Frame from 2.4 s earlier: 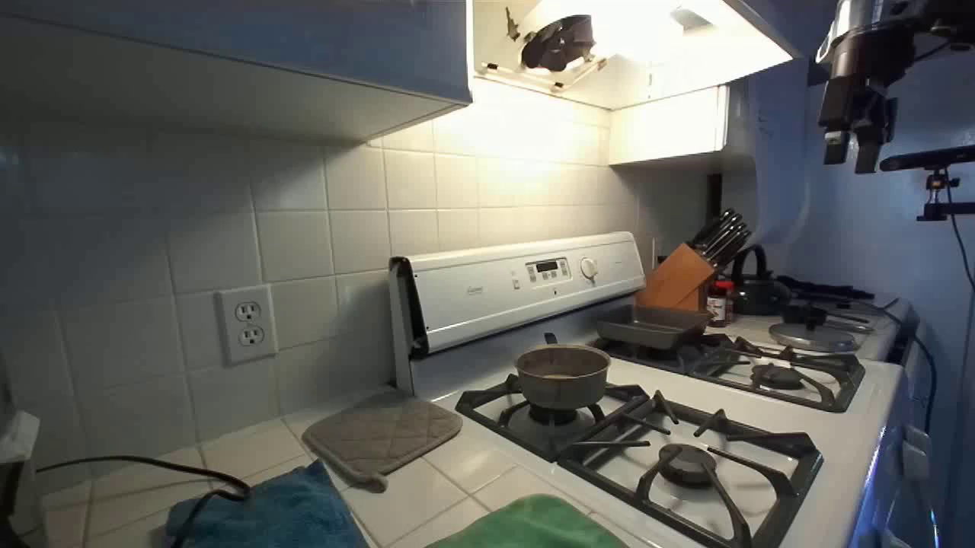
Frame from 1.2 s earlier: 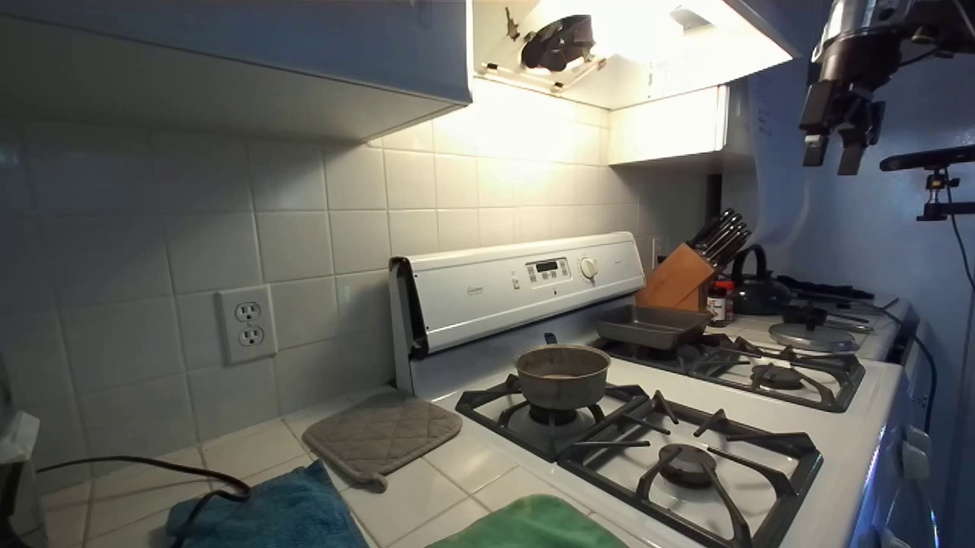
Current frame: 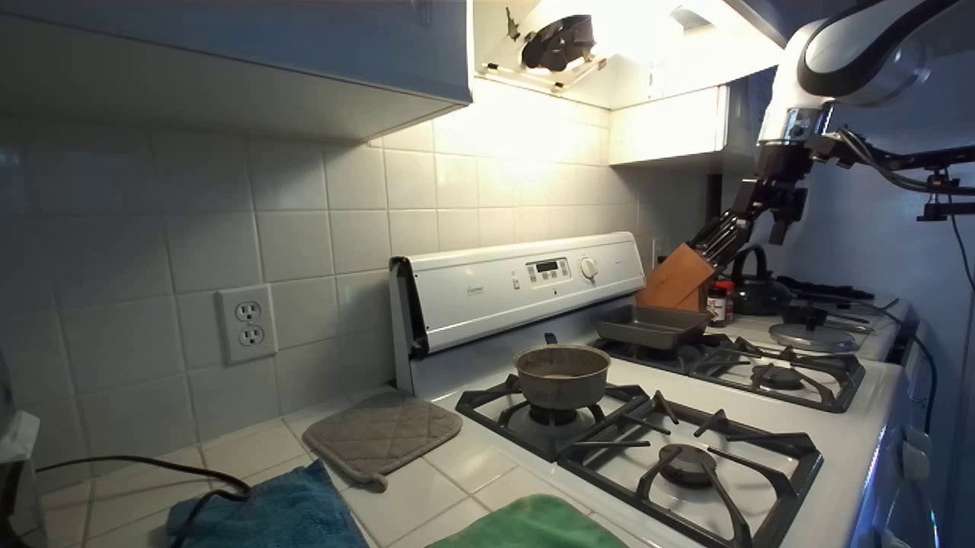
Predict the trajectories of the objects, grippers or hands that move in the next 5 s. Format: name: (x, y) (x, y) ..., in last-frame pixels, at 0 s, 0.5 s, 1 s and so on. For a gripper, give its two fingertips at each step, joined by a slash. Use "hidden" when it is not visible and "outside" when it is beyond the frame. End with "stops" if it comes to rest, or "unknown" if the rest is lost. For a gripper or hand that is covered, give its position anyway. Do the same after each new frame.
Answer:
gripper: (775, 244)/(743, 243) (764, 262)/(729, 260) (762, 279)/(718, 276) (766, 294)/(718, 290) (765, 297)/(717, 293) (765, 313)/(717, 309) (747, 327)/(702, 321) (733, 333)/(690, 325) (717, 336)/(694, 332) (707, 336)/(703, 336) (707, 337)/(704, 336)

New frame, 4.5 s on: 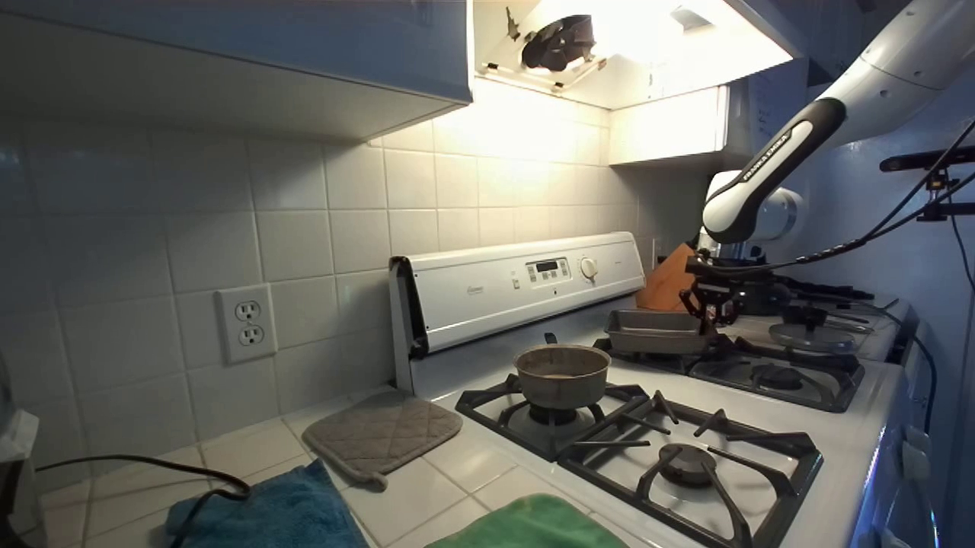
dark rectangular baking pan: (660, 332) (660, 332) (681, 335) (707, 338) (736, 343) (756, 346) (769, 346) (778, 342) stops
gripper: (707, 336)/(703, 335) (707, 337)/(704, 336) (720, 337)/(717, 336) (743, 338)/(740, 337) (762, 338)/(760, 338) (774, 337)/(772, 337) (781, 336)/(779, 336) (786, 333)/(785, 334) (785, 333)/(783, 333) (782, 333)/(781, 334) (786, 343)/(777, 347)

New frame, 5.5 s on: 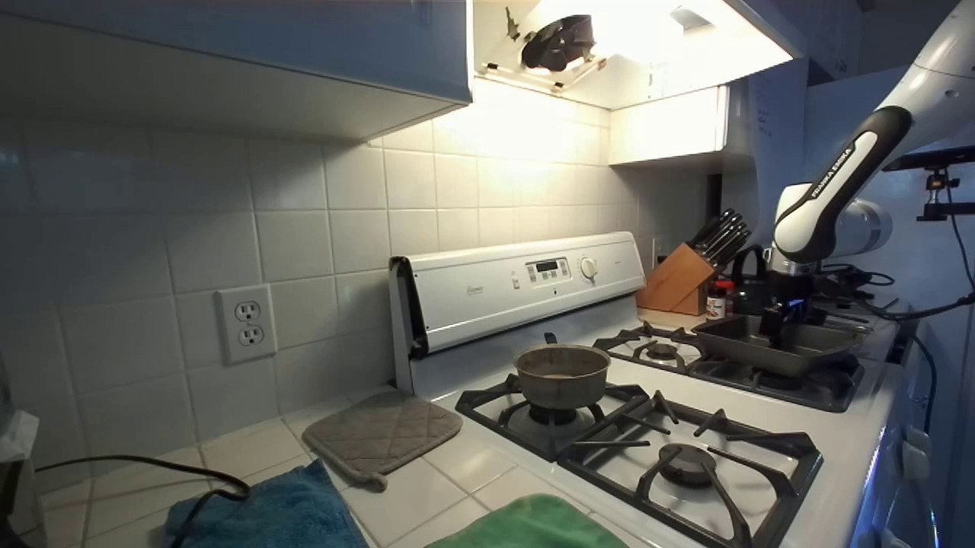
gripper: (789, 342)/(774, 350) (788, 329)/(766, 338) (788, 318)/(760, 322) (770, 306)/(731, 307) (738, 309)/(697, 309) (702, 322)/(662, 325) (697, 325)/(657, 328) (677, 329)/(639, 330) (642, 339)/(606, 339) (618, 346)/(583, 346) (607, 360)/(576, 361)

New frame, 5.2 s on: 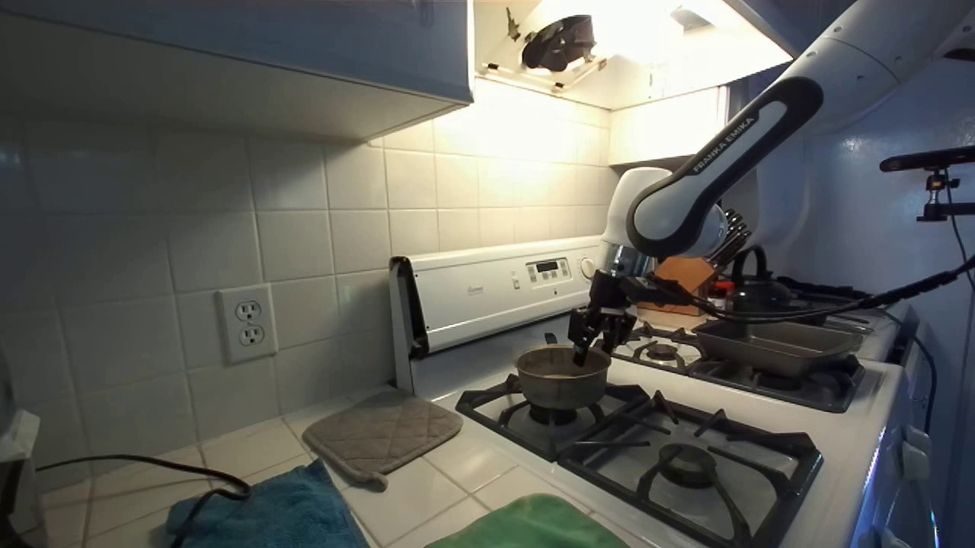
small gray saucepan: (562, 376) (568, 374) (567, 370) (580, 365) (594, 360) (601, 355) (608, 349) (619, 339) (629, 330) (638, 324) (644, 320)
gripper: (602, 365)/(579, 366) (594, 370)/(589, 370) (595, 367)/(593, 367) (609, 362)/(607, 362) (628, 360)/(626, 360) (635, 357)/(632, 357) (640, 350)/(638, 350) (649, 344)/(647, 344) (663, 333)/(661, 332) (675, 328)/(673, 328) (682, 324)/(680, 324)

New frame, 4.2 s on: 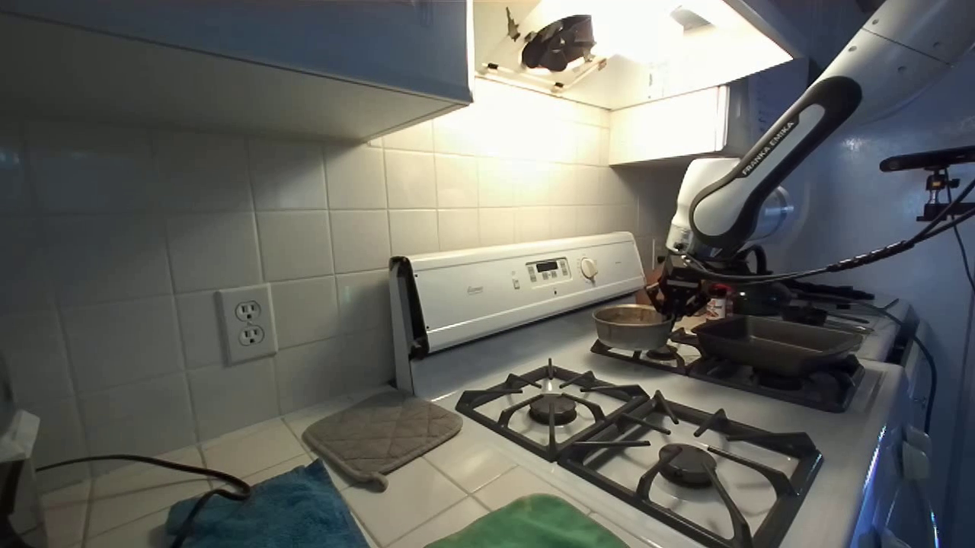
gripper: (668, 330)/(665, 330) (679, 327)/(677, 326) (683, 324)/(681, 323) (682, 326)/(679, 325) (684, 327)/(681, 327) (685, 328)/(683, 328) (685, 330)/(682, 330) (688, 329)/(676, 328) (698, 324)/(665, 320) (697, 312)/(657, 306) (703, 310)/(661, 303)

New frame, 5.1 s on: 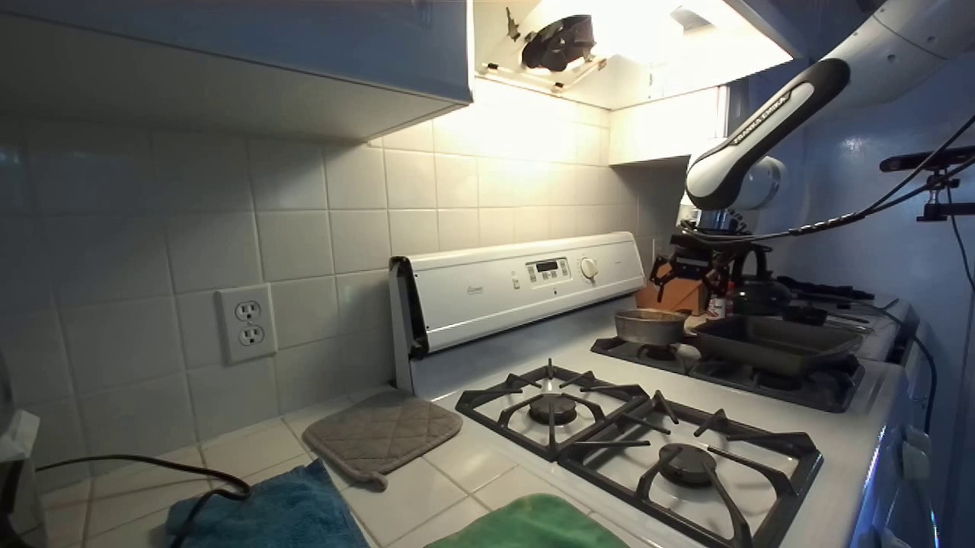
gripper: (704, 309)/(662, 303) (718, 315)/(672, 307) (765, 317)/(712, 312) (813, 319)/(755, 318) (851, 331)/(788, 331) (885, 337)/(818, 337) (897, 343)/(830, 343) (917, 343)/(848, 345) (925, 341)/(857, 344) (877, 327)/(816, 322) (873, 307)/(818, 305)

